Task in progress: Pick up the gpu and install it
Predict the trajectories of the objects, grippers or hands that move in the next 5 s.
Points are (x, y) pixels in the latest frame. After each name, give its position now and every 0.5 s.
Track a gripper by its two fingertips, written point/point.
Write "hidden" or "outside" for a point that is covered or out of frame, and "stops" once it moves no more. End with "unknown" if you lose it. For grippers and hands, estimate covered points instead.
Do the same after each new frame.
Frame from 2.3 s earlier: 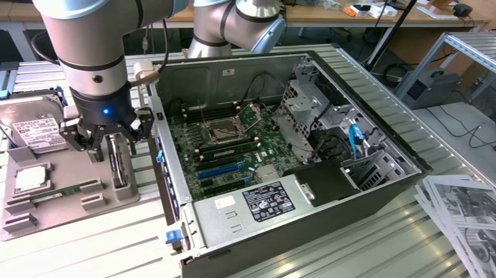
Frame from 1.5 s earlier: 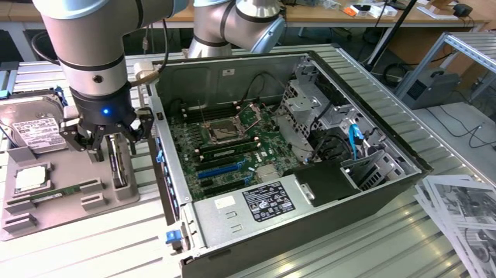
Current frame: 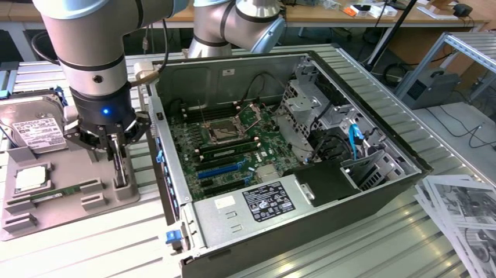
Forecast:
graphics card: (119, 160) (118, 159) (118, 157) (117, 156) (117, 154) (116, 152) (116, 149) (115, 146) (115, 143) (114, 139) (113, 134)
gripper: (124, 153)/(112, 156) (123, 154)/(113, 156) (123, 154)/(113, 156) (122, 152)/(112, 154) (121, 147)/(111, 149) (121, 147)/(111, 149) (120, 143)/(110, 145) (120, 141)/(110, 143) (119, 135)/(109, 137) (118, 131)/(108, 133) (117, 125)/(106, 127)

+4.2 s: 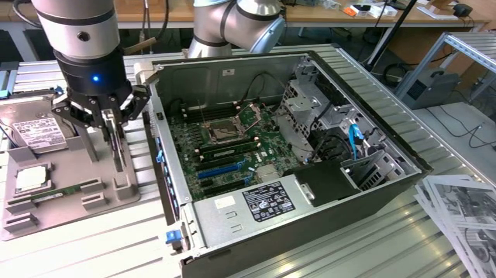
graphics card: (115, 142) (113, 137) (112, 132) (111, 127) (109, 121) (108, 115) (105, 106) (103, 99) (103, 95) (102, 91) (101, 87)
gripper: (119, 134)/(108, 136) (118, 130)/(107, 132) (116, 122)/(105, 124) (115, 118)/(104, 120) (114, 114)/(103, 116) (113, 107)/(101, 109) (111, 98)/(98, 100) (109, 90)/(96, 91) (107, 84)/(94, 86) (106, 77)/(93, 79) (106, 76)/(92, 77)

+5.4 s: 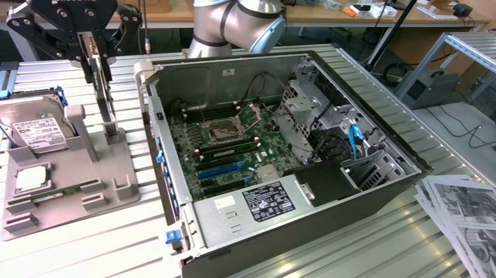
graphics card: (100, 83) (99, 82) (98, 78) (100, 75) (106, 75) (107, 75) (110, 74) (116, 73) (118, 73) (122, 73) (129, 72)
gripper: (106, 76)/(92, 77) (105, 75)/(92, 77) (104, 69)/(90, 70) (106, 69)/(93, 70) (113, 68)/(100, 70) (113, 68)/(100, 70) (115, 68)/(102, 69) (121, 68)/(108, 69) (124, 67)/(111, 69) (126, 67)/(113, 68) (133, 67)/(120, 68)

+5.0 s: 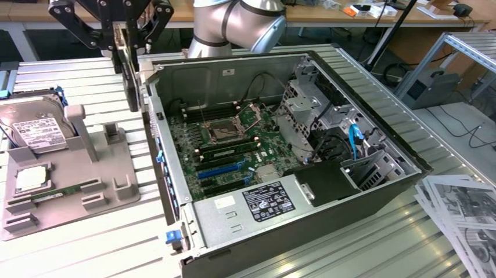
graphics card: (129, 72) (135, 72) (143, 71) (151, 71) (158, 70) (164, 70) (171, 69) (178, 68) (184, 67) (191, 67) (198, 66)
gripper: (133, 67)/(120, 68) (139, 66)/(127, 67) (149, 65)/(136, 66) (154, 65)/(142, 66) (161, 64)/(149, 65) (167, 64)/(156, 65) (174, 63)/(163, 64) (182, 63)/(171, 64) (188, 62)/(177, 63) (194, 62)/(184, 63) (201, 61)/(191, 62)

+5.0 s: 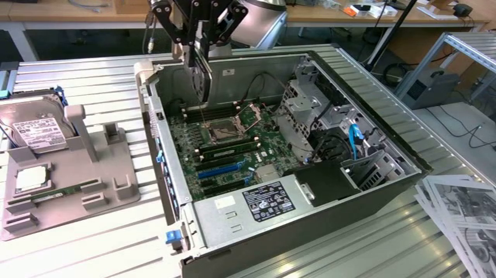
graphics card: (198, 66) (203, 65) (208, 64) (211, 64) (213, 63) (219, 63) (225, 62) stops
gripper: (201, 61)/(191, 62) (207, 61)/(197, 61) (214, 60)/(204, 61) (215, 60)/(205, 61) (217, 60)/(207, 61) (225, 59)/(215, 60) (230, 59)/(221, 60) (235, 58)/(225, 59) stops

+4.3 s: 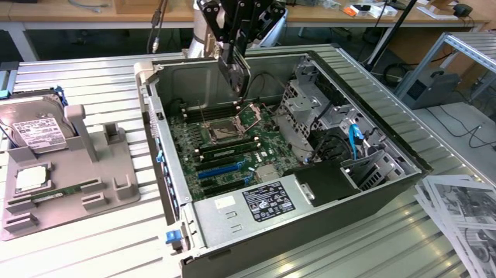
gripper: (237, 58)/(228, 59) (237, 58)/(228, 59) (236, 58)/(227, 59) (235, 58)/(226, 60) (234, 59)/(226, 61) (233, 59)/(226, 62) (232, 59)/(226, 62) (233, 59)/(227, 62) (237, 59)/(231, 62) (241, 59)/(235, 62) (245, 59)/(239, 62)

